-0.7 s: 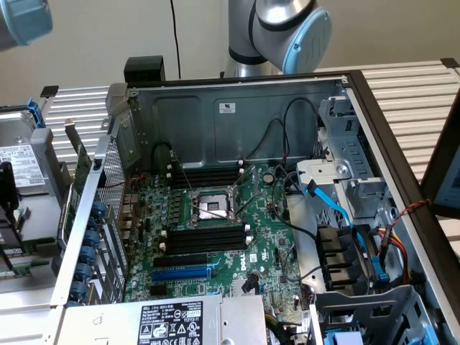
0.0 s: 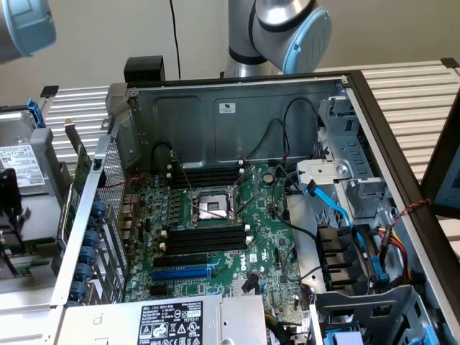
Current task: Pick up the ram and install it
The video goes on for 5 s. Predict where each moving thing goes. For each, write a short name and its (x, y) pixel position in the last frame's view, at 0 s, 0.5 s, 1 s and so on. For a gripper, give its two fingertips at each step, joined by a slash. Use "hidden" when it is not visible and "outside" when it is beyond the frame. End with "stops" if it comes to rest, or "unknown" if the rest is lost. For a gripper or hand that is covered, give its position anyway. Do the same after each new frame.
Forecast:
green RAM stick: (19, 271) (19, 271) (19, 271) (19, 271) (19, 271) (19, 270) (20, 264) (20, 259) (18, 249) (16, 239) (15, 229)
black robot gripper: (17, 277)/(27, 253) (17, 277)/(26, 253) (18, 276)/(26, 255) (19, 274)/(25, 259) (20, 272)/(24, 262) (20, 269)/(23, 264) (16, 264)/(19, 259) (11, 259)/(14, 254) outside outside outside

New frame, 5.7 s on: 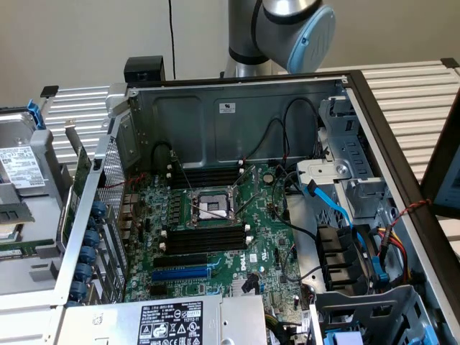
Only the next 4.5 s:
green RAM stick: (16, 213) (16, 197) (17, 179) (19, 163) (21, 148) (24, 141) (28, 135) (32, 133) (38, 131) (44, 131)
black robot gripper: outside outside outside outside (1, 148)/(4, 144) (6, 141)/(9, 137) (10, 136)/(13, 131) (19, 134)/(22, 130) (31, 132)/(33, 128) (43, 131)/(45, 127)

